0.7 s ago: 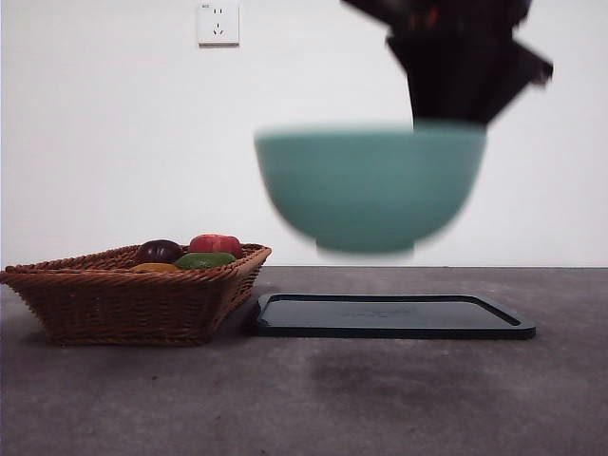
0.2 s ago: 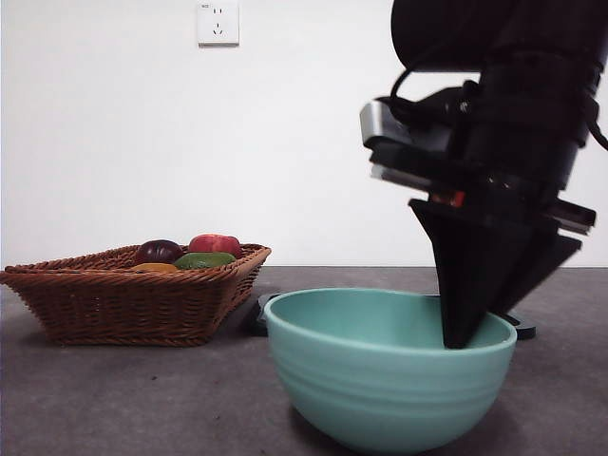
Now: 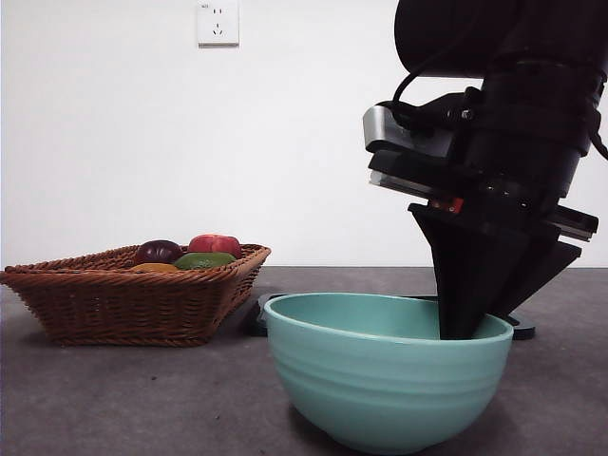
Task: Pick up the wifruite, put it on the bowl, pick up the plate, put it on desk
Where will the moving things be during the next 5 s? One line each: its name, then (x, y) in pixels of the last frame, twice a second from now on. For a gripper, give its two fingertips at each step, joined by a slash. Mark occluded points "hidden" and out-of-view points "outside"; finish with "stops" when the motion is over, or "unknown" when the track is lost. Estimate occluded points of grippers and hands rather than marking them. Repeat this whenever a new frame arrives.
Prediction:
black robot gripper: (453, 352)/(464, 346) (488, 231)/(497, 227) (516, 135)/(523, 133) outside outside outside outside outside outside outside outside

